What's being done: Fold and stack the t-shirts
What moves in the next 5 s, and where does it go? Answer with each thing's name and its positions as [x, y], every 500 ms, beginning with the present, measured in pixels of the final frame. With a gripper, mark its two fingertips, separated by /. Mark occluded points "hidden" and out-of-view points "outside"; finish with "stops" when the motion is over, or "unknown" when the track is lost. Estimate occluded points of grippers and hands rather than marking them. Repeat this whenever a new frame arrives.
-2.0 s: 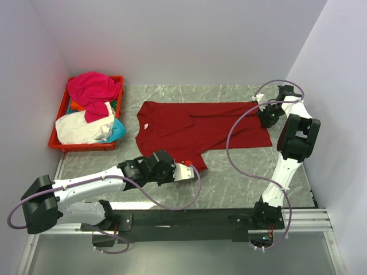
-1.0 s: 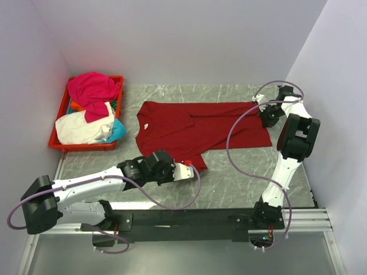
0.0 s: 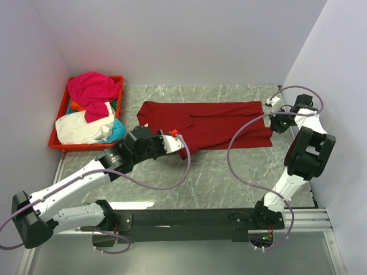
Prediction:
robot's left gripper: [169, 140]/[169, 140] [161, 126]/[161, 126] [158, 117]/[158, 117] [158, 108]/[158, 108] [158, 102]/[158, 102] [159, 101]/[159, 101] [156, 100]/[156, 100] [155, 100]/[155, 100] [147, 91]/[159, 98] [121, 96]/[139, 97] [113, 129]/[133, 131]
robot's right gripper: [271, 129]/[271, 129] [272, 126]/[272, 126] [272, 124]/[272, 124] [272, 123]/[272, 123] [270, 127]/[270, 127] [271, 126]/[271, 126] [269, 124]/[269, 124] [268, 123]/[268, 123] [262, 122]/[265, 120] [201, 120]/[203, 116] [178, 124]/[179, 120]

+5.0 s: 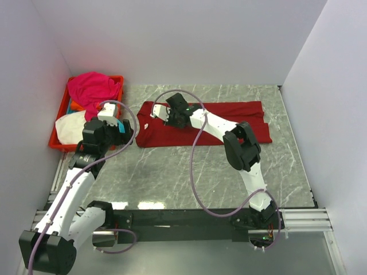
dark red t-shirt: [202, 124] [202, 124] [202, 124] [202, 124] [202, 124] [202, 124] [202, 124] [203, 123] [204, 123] [205, 136] [205, 140]
robot's left gripper: [113, 128]/[133, 130] [113, 128]/[133, 130] [113, 128]/[132, 130] [113, 128]/[132, 130] [113, 128]/[133, 131] [137, 135]/[146, 134] [150, 152]/[159, 145] [144, 146]/[152, 139] [146, 129]/[146, 129] [153, 107]/[154, 107] [133, 90]/[143, 87]
robot's right gripper: [178, 124]/[179, 120] [179, 129]/[179, 125] [177, 124]/[177, 124] [186, 112]/[186, 112] [196, 104]/[199, 101] [217, 138]/[219, 130] [234, 153]/[235, 145] [236, 148]/[238, 140] [237, 144]/[237, 144] [212, 172]/[212, 170] [219, 133]/[222, 129]

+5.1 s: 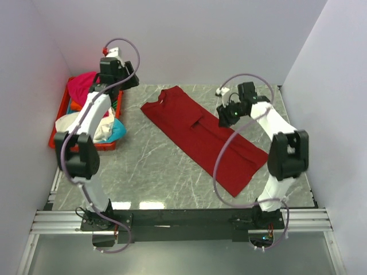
robot's left gripper: [127, 83]/[139, 80] [121, 110]/[136, 107] [125, 130]/[139, 128] [141, 120]/[148, 116] [145, 119]/[150, 115] [151, 108]/[151, 108] [156, 102]/[156, 102] [147, 99]/[150, 96] [160, 111]/[169, 112] [180, 171]/[189, 168] [189, 174]/[192, 173]
robot's right gripper: [219, 126]/[223, 122] [224, 127]/[229, 125] [226, 127]/[229, 126] [226, 131]/[226, 131] [224, 132]/[224, 132] [224, 135]/[224, 135] [212, 146]/[212, 146] [225, 130]/[226, 130] [222, 145]/[231, 135] [224, 142]/[232, 135] [228, 140]/[236, 133]

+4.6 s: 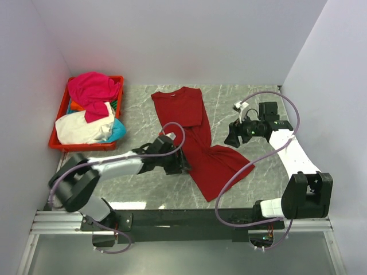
dark red t-shirt: [198, 143] [197, 143] [191, 147] stops
robot's left gripper: [182, 172]/[191, 168] [190, 173]/[191, 173] [168, 177]/[169, 177] [152, 161]/[166, 159] [142, 145]/[156, 142] [131, 136]/[146, 133] [139, 135]/[152, 136] [171, 151]/[180, 167] [182, 183]/[182, 204] [184, 200]/[182, 213] [183, 198]/[182, 211]
robot's right gripper: [225, 142]/[233, 134] [228, 140]/[236, 134] [228, 142]/[235, 135] [213, 128]/[220, 126] [206, 125]/[213, 126] [207, 124]/[207, 124] [210, 122]/[210, 122] [214, 127]/[220, 123] [222, 191]/[218, 174] [225, 200]/[220, 187] [224, 197]/[219, 185]

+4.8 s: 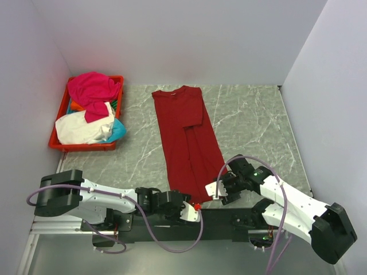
dark red t-shirt: [190, 148] [190, 148] [190, 148] [190, 148] [188, 140] [186, 129] [185, 124] stops
robot's left gripper: [184, 199]/[182, 212] [181, 192]/[181, 203] [183, 196]/[181, 207] [186, 202]/[186, 202] [178, 190]/[178, 190] [173, 152]/[173, 152] [167, 124]/[167, 124] [166, 121]/[166, 121] [152, 98]/[162, 106] [170, 150]/[171, 162] [171, 150]/[171, 160]
robot's right gripper: [224, 197]/[219, 185] [224, 195]/[221, 187] [224, 193]/[222, 189] [223, 191]/[223, 191] [219, 182]/[219, 182] [211, 146]/[211, 146] [205, 121]/[205, 121] [202, 115]/[202, 115] [205, 108]/[211, 101] [214, 153]/[212, 140] [213, 153]/[211, 140]

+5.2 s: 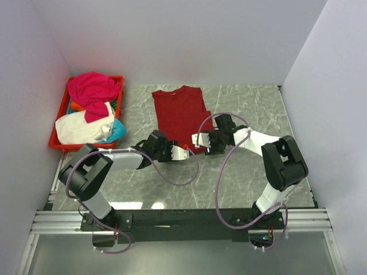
dark red t-shirt: [184, 122] [183, 124] [192, 152] [191, 141] [190, 132] [188, 128] [188, 125] [188, 125] [188, 125] [188, 124] [220, 122]
robot's left gripper: [171, 147]/[171, 155] [171, 156]/[171, 156] [176, 186]/[176, 186] [172, 135]/[172, 135] [171, 121]/[171, 121] [168, 113]/[168, 113] [149, 99]/[164, 106] [157, 104]/[169, 106] [163, 124]/[171, 122] [154, 123]/[159, 121] [139, 101]/[147, 100]
robot's right gripper: [212, 151]/[211, 140] [211, 147]/[211, 147] [224, 182]/[224, 182] [215, 134]/[215, 134] [211, 116]/[211, 116] [208, 107]/[208, 107] [207, 102]/[216, 95] [207, 111]/[216, 108] [205, 122]/[213, 121] [205, 124]/[205, 124] [235, 120]/[235, 120]

